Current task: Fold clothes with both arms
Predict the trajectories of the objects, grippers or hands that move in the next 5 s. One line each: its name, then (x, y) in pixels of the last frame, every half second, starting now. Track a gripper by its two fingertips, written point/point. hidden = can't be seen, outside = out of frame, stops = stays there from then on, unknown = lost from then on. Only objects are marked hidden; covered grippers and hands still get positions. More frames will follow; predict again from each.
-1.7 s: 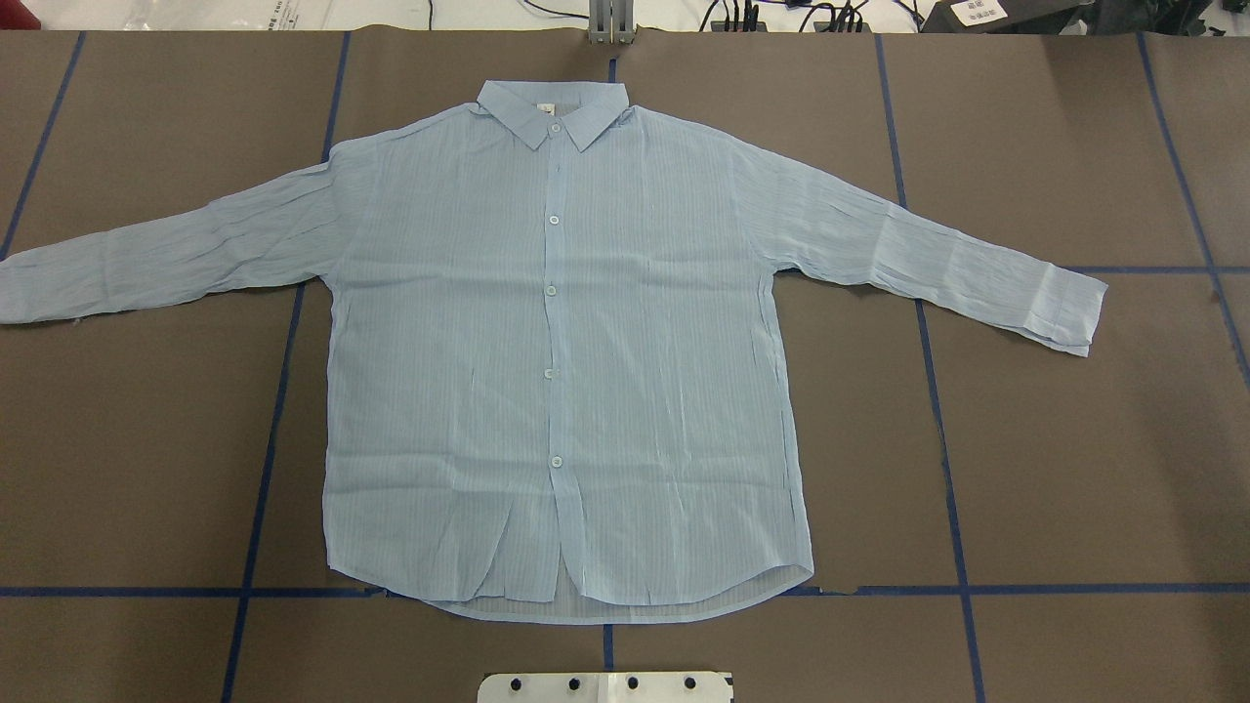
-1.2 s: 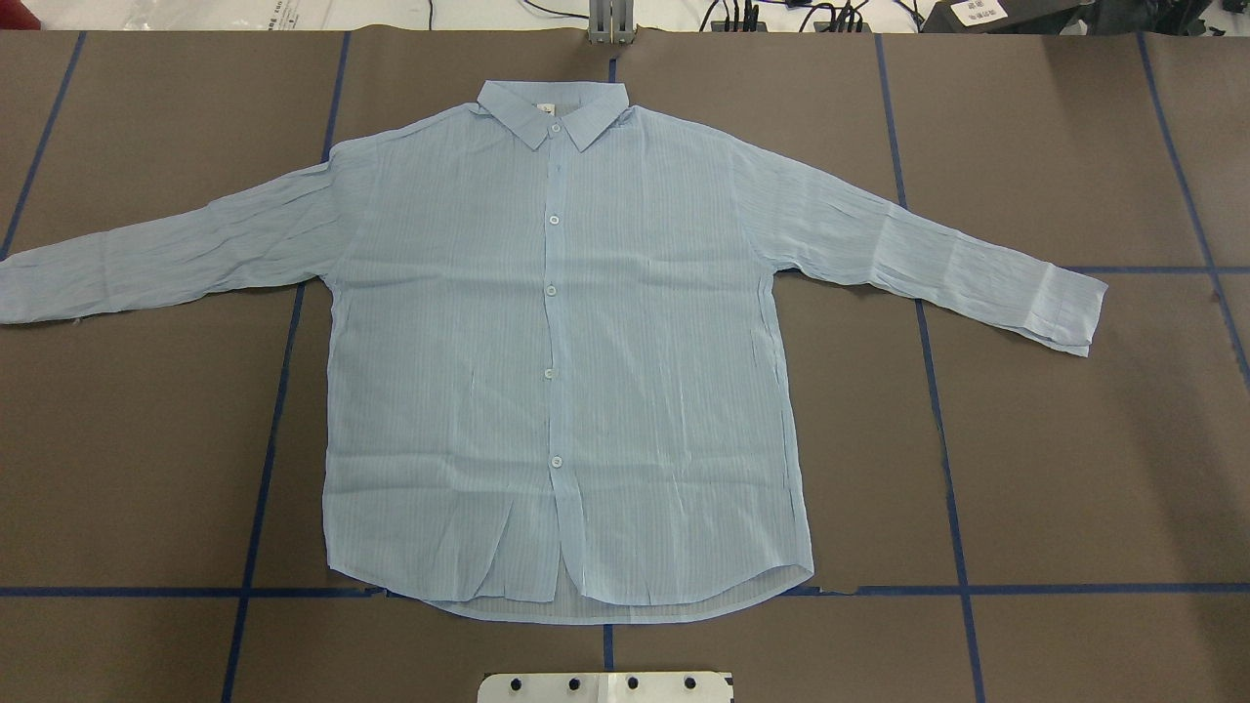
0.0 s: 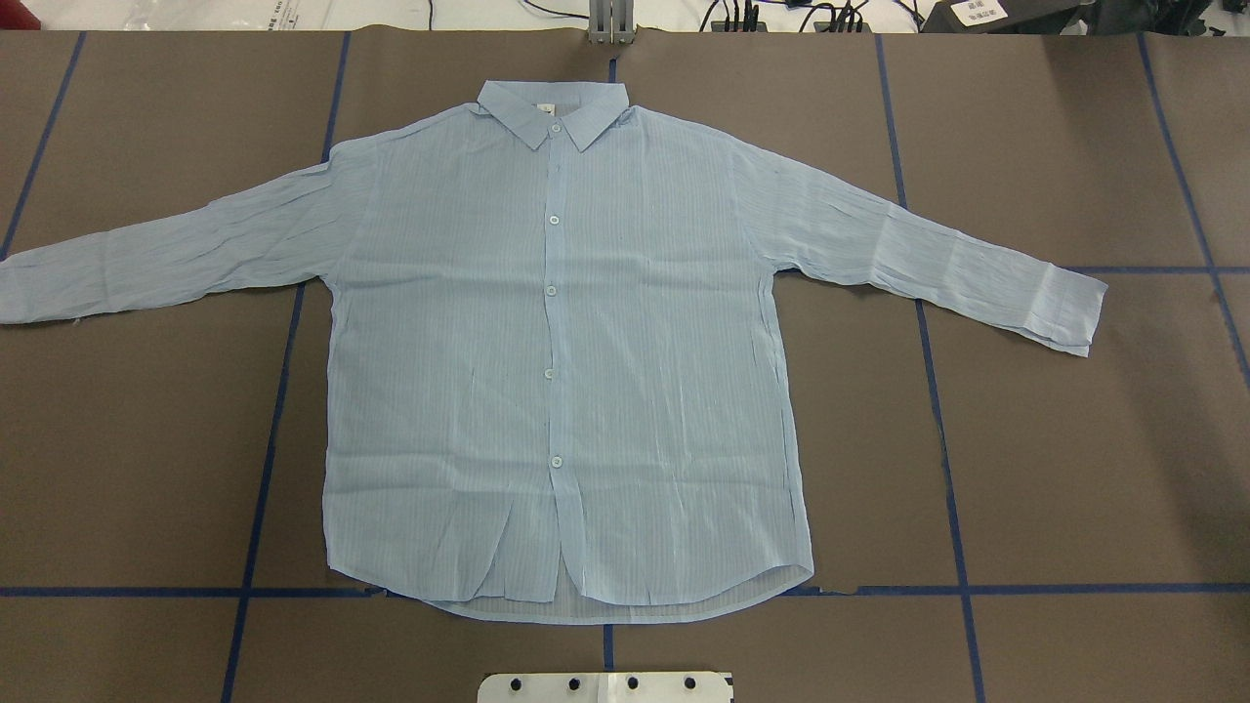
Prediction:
light blue button-up shirt: (553, 336) (553, 336) (553, 336) (553, 336) (553, 336) (553, 336) (553, 336) (549, 335) (539, 336) (528, 339) (519, 342)
robot's right gripper: outside (1204, 208)/outside (1083, 245)/(1137, 248) (1069, 271)/(1115, 273) (1067, 280)/(1109, 282) (1074, 285)/(1098, 286) (1079, 280)/(1079, 280) (1035, 232)/(1035, 232) (908, 159)/(908, 159) (714, 130)/(715, 130) (583, 144)/(584, 145)

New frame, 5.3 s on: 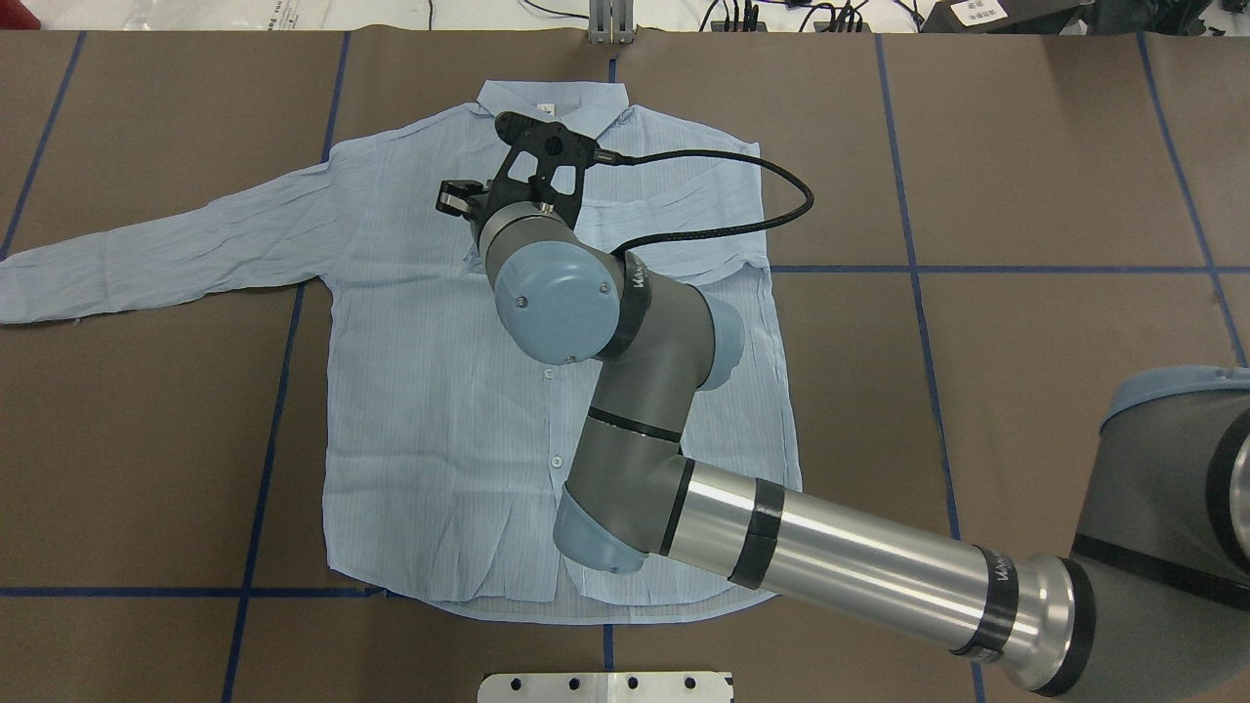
robot's left gripper: outside outside outside outside outside outside outside outside/(10, 310) outside/(30, 313) outside/(41, 324) (1, 321)/(41, 329)
robot's right gripper: (493, 188)/(494, 188) (429, 197)/(459, 205) (395, 167)/(479, 189) (535, 102)/(614, 128) (778, 87)/(860, 97) (966, 104)/(1047, 102) (992, 105)/(1072, 102) stops

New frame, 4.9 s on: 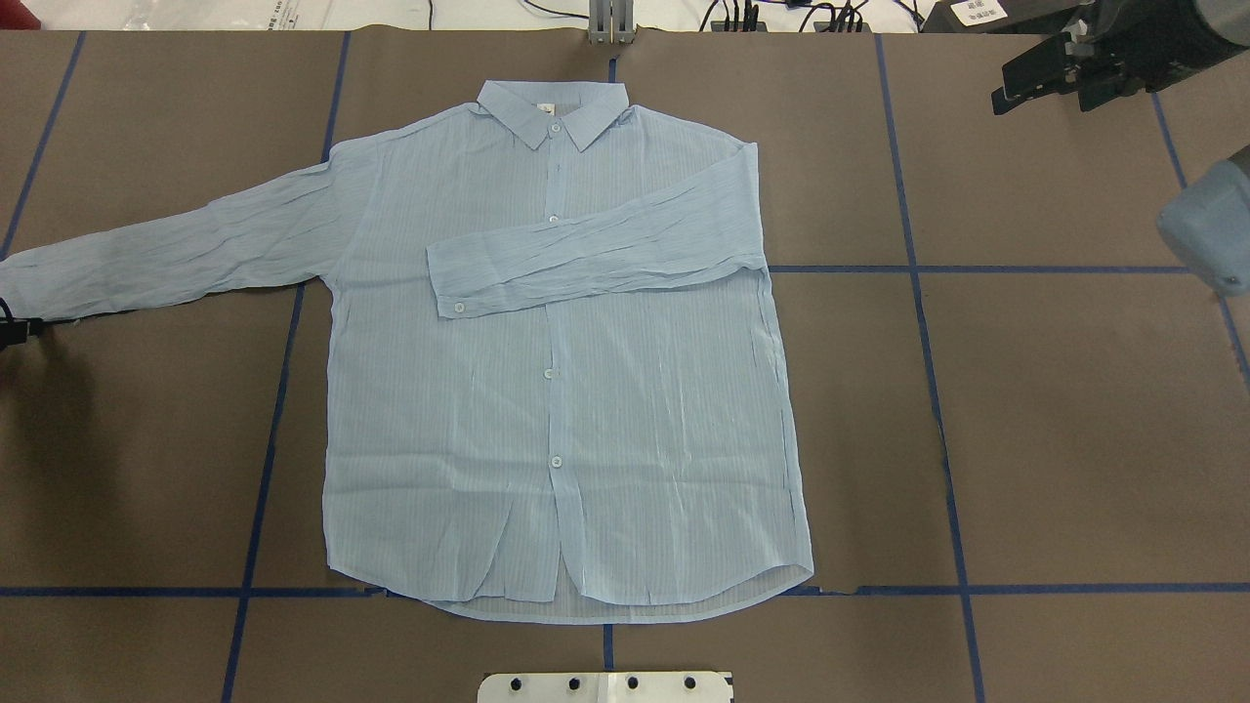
light blue button-up shirt: (514, 344) (514, 344) (516, 344) (518, 344) (524, 344) (534, 345) (547, 348) (557, 354) stops
robot's left gripper: outside/(42, 328) (3, 323)/(37, 330) (27, 315)/(48, 320) (49, 307)/(51, 308) (75, 250)/(77, 251) (184, 171)/(186, 171) (385, 151)/(386, 151) (530, 199)/(533, 199) (605, 268)/(608, 268) (618, 301)/(658, 304) (568, 313)/(637, 328)
robot's right gripper: (996, 106)/(1077, 102) (997, 105)/(1077, 101) (999, 107)/(1079, 103) (999, 108)/(1080, 105) (1000, 110)/(1081, 107) (1001, 111)/(1081, 108) (1002, 115)/(1083, 112) (1004, 119)/(1085, 117) (1006, 121)/(1087, 119) (1006, 121)/(1087, 120) (932, 144)/(1012, 155)

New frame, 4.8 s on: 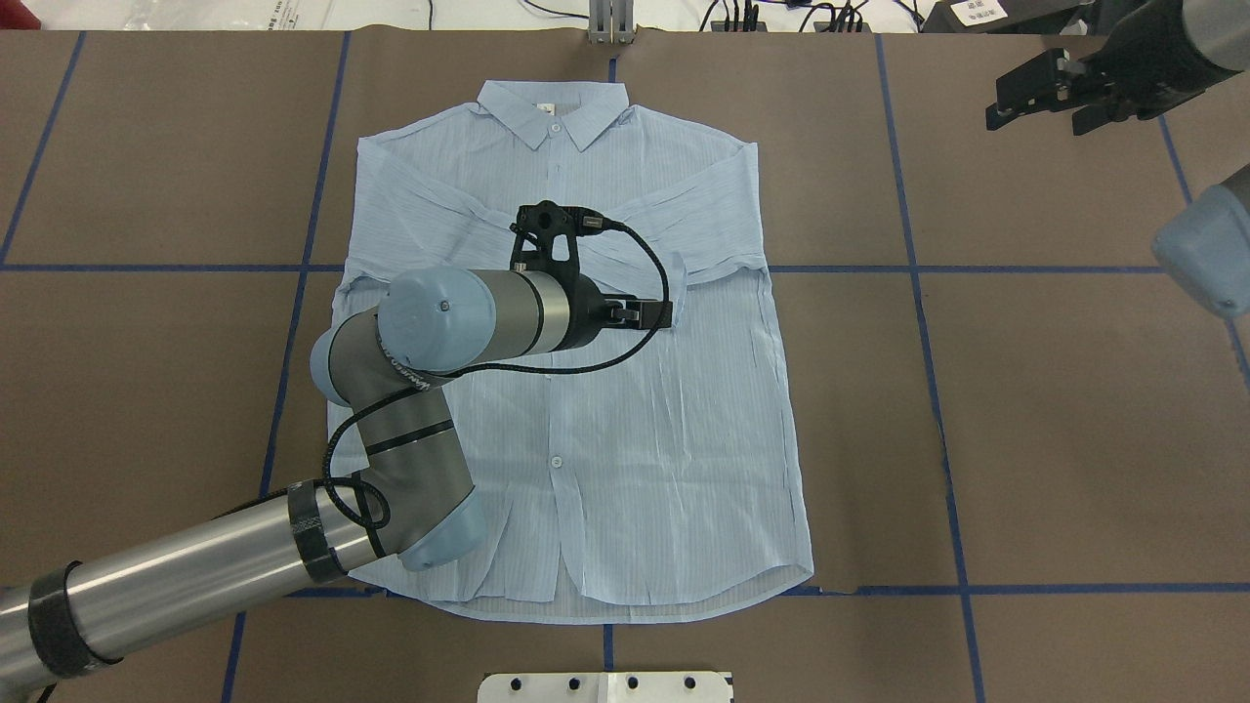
robot's left gripper: (603, 303)/(664, 310) (516, 337)/(584, 360) (375, 414)/(445, 429) (333, 518)/(406, 524) (327, 545)/(370, 548) (320, 552)/(364, 552) (332, 558)/(353, 557) (349, 560)/(349, 560) (359, 560)/(359, 560) stops
robot's right gripper: (985, 123)/(1066, 128) (867, 218)/(946, 232) (817, 402)/(896, 417) (809, 466)/(888, 482) (808, 472)/(887, 487) (806, 477)/(885, 491) (806, 480)/(885, 493) (794, 495)/(873, 509) (795, 526)/(849, 533) (793, 542)/(844, 549) (785, 556)/(835, 561)

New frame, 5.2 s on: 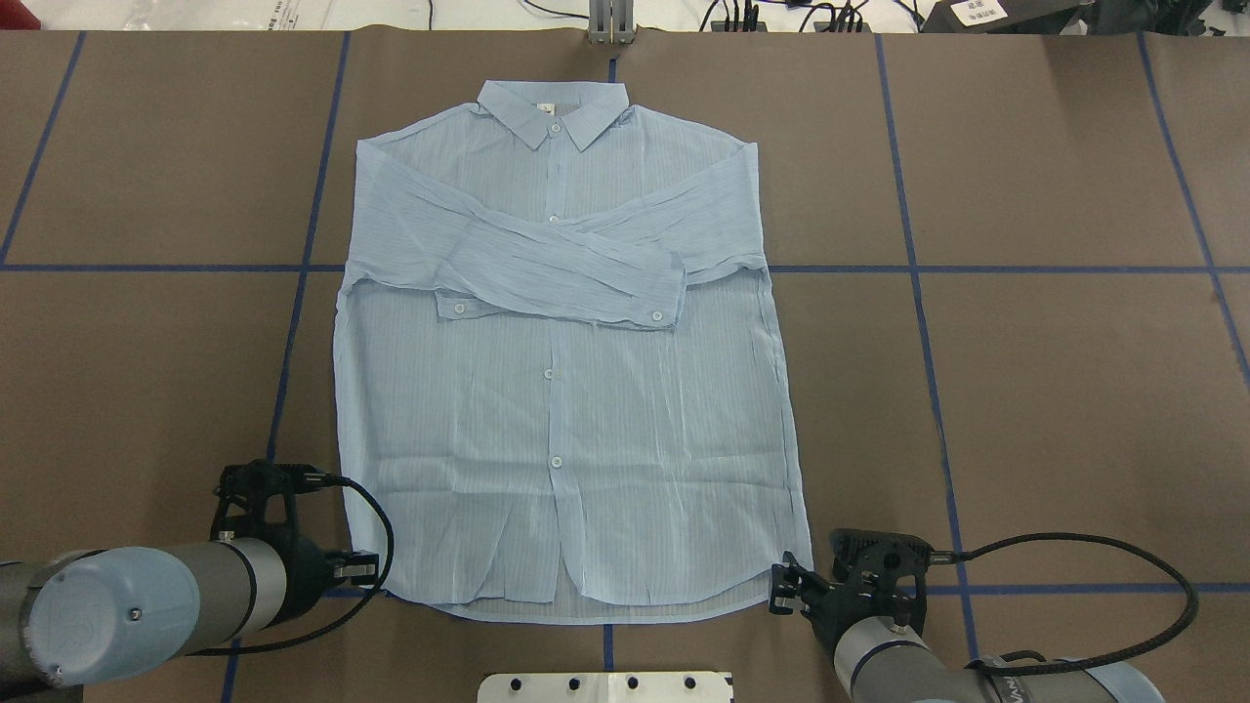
light blue button-up shirt: (564, 361) (564, 361) (566, 367) (572, 388) (581, 457) (579, 467) (567, 381) (568, 365) (570, 355) stops
robot's left gripper: (363, 558)/(363, 558) (363, 558)/(363, 558) (363, 558)/(363, 558) (373, 562)/(373, 562) (321, 630)/(321, 630) (292, 608)/(292, 608) (338, 431)/(338, 431) (358, 316)/(358, 316) (373, 303)/(373, 303) (368, 287)/(369, 287) (351, 269)/(351, 269)
robot's right gripper: (786, 559)/(833, 563) (786, 562)/(822, 565) (797, 563)/(797, 563) (811, 551)/(811, 551) (886, 593)/(887, 593) (896, 558)/(897, 558) (825, 379)/(825, 379) (781, 280)/(782, 280) (765, 257)/(766, 257) (756, 238)/(757, 238) (766, 232)/(767, 232)

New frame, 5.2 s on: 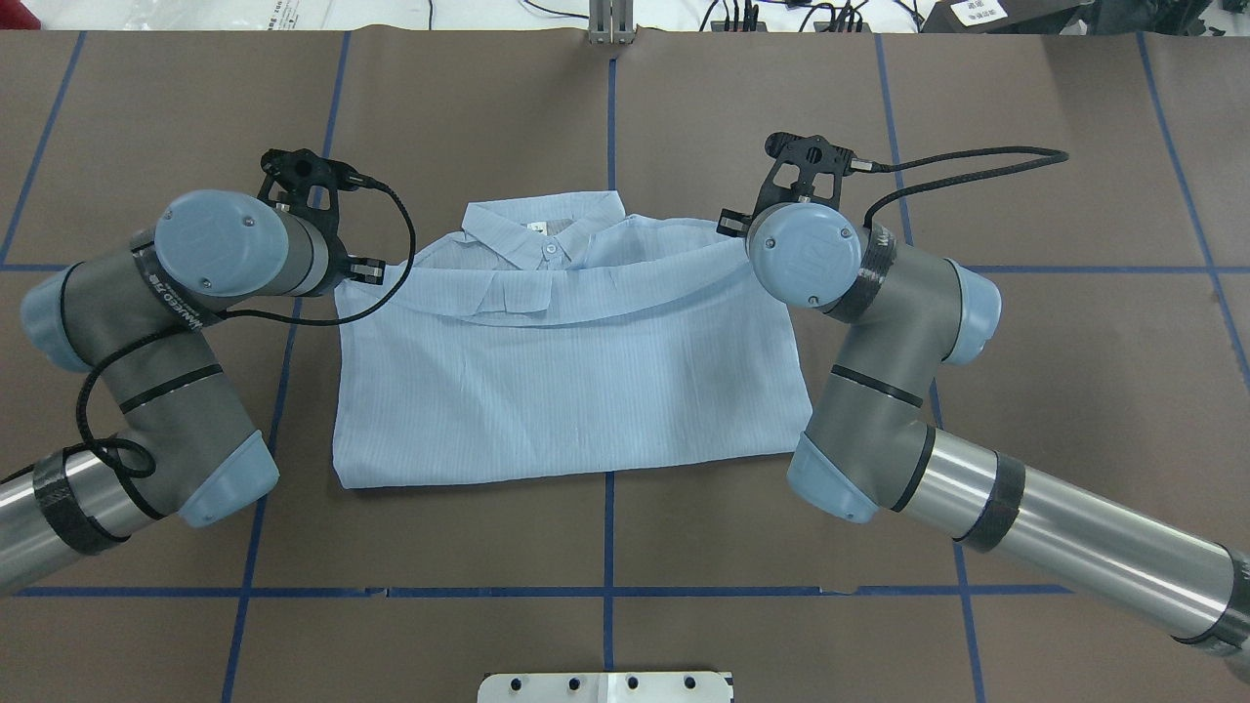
light blue button-up shirt: (568, 350) (568, 350) (568, 350) (568, 350) (568, 350) (568, 350) (568, 350) (568, 350) (548, 336) (507, 308) (486, 293)
robot's left gripper: (351, 268)/(352, 268) (343, 251)/(386, 262) (309, 288)/(378, 304) (316, 383)/(381, 390) (351, 450)/(411, 454) (325, 464)/(388, 467) (340, 469)/(393, 472) (371, 470)/(372, 470) (313, 405)/(313, 405) (268, 229)/(268, 229) (356, 95)/(356, 95)
robot's right gripper: (767, 230)/(768, 230) (743, 216)/(787, 226) (736, 214)/(807, 230) stops

